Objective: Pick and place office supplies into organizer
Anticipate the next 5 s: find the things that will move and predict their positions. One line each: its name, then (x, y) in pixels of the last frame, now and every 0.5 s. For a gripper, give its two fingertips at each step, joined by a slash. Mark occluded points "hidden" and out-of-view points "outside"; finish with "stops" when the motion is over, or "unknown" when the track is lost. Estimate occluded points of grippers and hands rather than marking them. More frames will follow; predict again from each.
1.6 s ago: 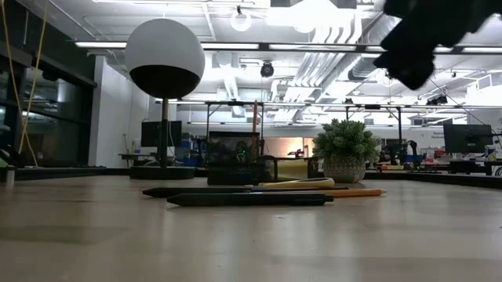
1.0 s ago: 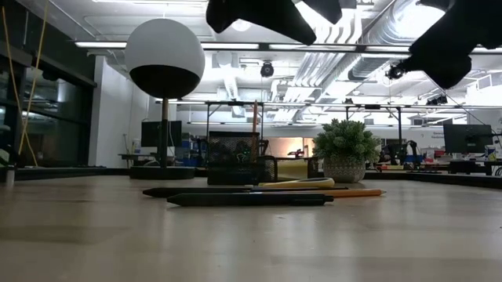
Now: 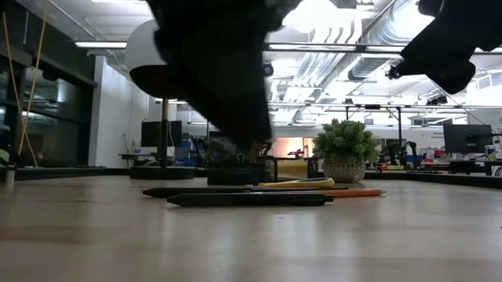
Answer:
robot's left gripper: (250, 117)/(266, 105) (217, 74)/(235, 57) (238, 104)/(252, 88) (249, 148)/(263, 137) (248, 160)/(261, 149) (245, 176)/(259, 167) (243, 177)/(258, 166) (227, 179)/(233, 174) (232, 163)/(238, 158) stops
robot's right gripper: (403, 56)/(399, 71) (408, 54)/(400, 67) (401, 50)/(395, 64) (394, 50)/(389, 64) (395, 50)/(389, 64) (395, 49)/(390, 63) stops

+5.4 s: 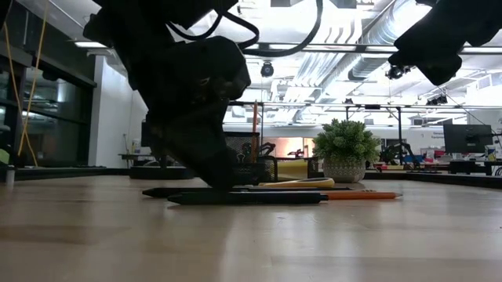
orange pencil: (320, 196) (320, 196) (320, 196) (323, 196) (324, 196) (324, 196) (324, 196) (319, 195) (312, 194) (316, 183) (328, 143)
robot's left gripper: (225, 170)/(230, 167) (225, 170)/(230, 166) (228, 168)/(232, 165) (232, 182)/(236, 180) (237, 180)/(242, 180) (251, 183)/(254, 182) (243, 193)/(246, 193) (234, 197)/(237, 197) (234, 189)/(235, 189) (242, 169)/(242, 169) (269, 134)/(269, 134)

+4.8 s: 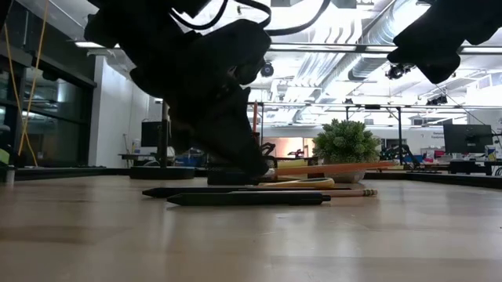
orange pencil: (328, 168) (327, 106) hidden hidden hidden hidden hidden hidden hidden hidden hidden
robot's left gripper: (263, 152)/(264, 152) (275, 91)/(275, 91) outside outside outside outside outside outside outside outside outside
robot's right gripper: (395, 42)/(389, 57) (401, 38)/(398, 51) (398, 13)/(395, 28) outside outside outside outside outside outside outside outside

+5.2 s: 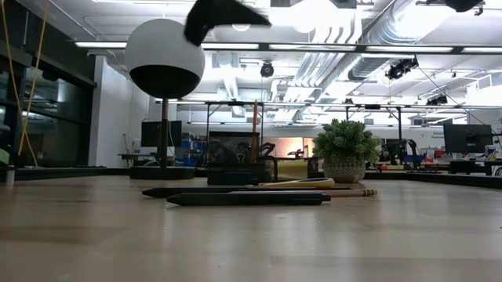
orange pencil: hidden (263, 56) (248, 73) (244, 99) (247, 128) (242, 138) (235, 142) (228, 147) stops
robot's left gripper: (274, 2)/outside (235, 12)/outside (233, 15)/outside (232, 17)/outside (232, 17)/outside (231, 17)/outside (224, 25)/(235, 0) (227, 75)/(238, 52) (235, 75)/(247, 49) (232, 75)/(244, 47) (227, 74)/(239, 44)
robot's right gripper: outside outside (230, 53)/(230, 54) (226, 84)/(226, 85) (228, 88)/(228, 89) (228, 78)/(229, 80) (258, 14)/(258, 17) (335, 2)/(333, 4) (379, 83)/(378, 84) (402, 149)/(388, 150) (395, 155)/(380, 155)

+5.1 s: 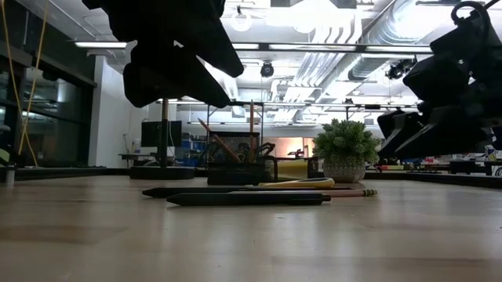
pale pencil with eraser: (302, 193) (302, 193) (302, 193) (302, 193) (298, 193) (297, 137) (296, 68) hidden hidden hidden hidden
robot's left gripper: (227, 74)/(239, 44) (227, 75)/(239, 44) (227, 75)/(238, 45) (227, 75)/(238, 45) (227, 75)/(238, 45) (213, 69)/(223, 31) (256, 10)/outside outside outside outside outside
robot's right gripper: (394, 156)/(378, 155) (390, 174)/(375, 173) (377, 192)/(362, 190) (377, 196)/(364, 194) (372, 200)/(370, 200) (364, 161)/(363, 162) (345, 92)/(344, 93) (337, 5)/(336, 6) outside stops

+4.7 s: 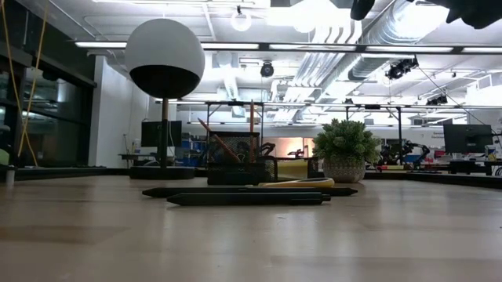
pale pencil with eraser: hidden hidden hidden hidden hidden hidden hidden hidden hidden (241, 87) (228, 110)
robot's left gripper: outside outside outside outside outside outside outside outside outside (242, 52)/(243, 51) (228, 79)/(229, 78)

